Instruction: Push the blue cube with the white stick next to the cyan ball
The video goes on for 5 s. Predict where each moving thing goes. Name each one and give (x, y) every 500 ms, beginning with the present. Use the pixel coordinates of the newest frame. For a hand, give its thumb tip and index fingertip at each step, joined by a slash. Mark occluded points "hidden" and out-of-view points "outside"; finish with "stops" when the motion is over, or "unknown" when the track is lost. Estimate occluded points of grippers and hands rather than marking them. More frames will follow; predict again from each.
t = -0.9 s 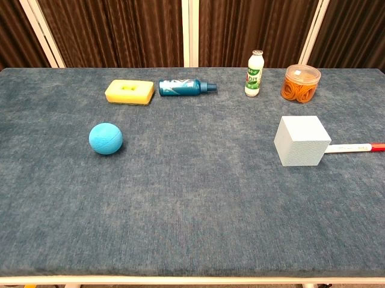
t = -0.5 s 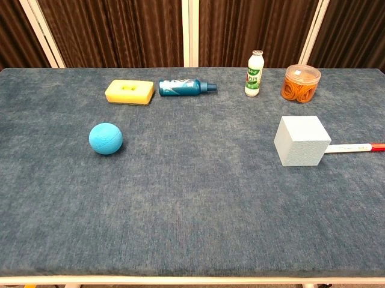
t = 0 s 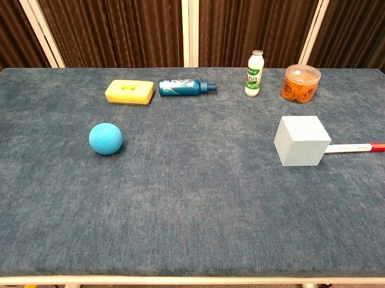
pale blue cube: (302, 140) (302, 140) (302, 140) (302, 140) (302, 140) (302, 140) (260, 142) (231, 146) (218, 146) (172, 151) (145, 154)
white marker with red cap: (353, 148) (353, 148) (353, 148) (353, 147) (352, 146) (368, 135) (313, 138) (289, 139) (273, 141) (227, 144) (217, 141)
five-fingered robot hand: outside (384, 148)/(364, 124) (371, 155)/(357, 138) (363, 152)/(356, 143) (359, 152)/(355, 143) (378, 140)/(374, 131) (321, 143)/(316, 133) (298, 143)/(292, 133) (282, 145)/(276, 135) (238, 148)/(231, 138) (228, 145)/(222, 135)

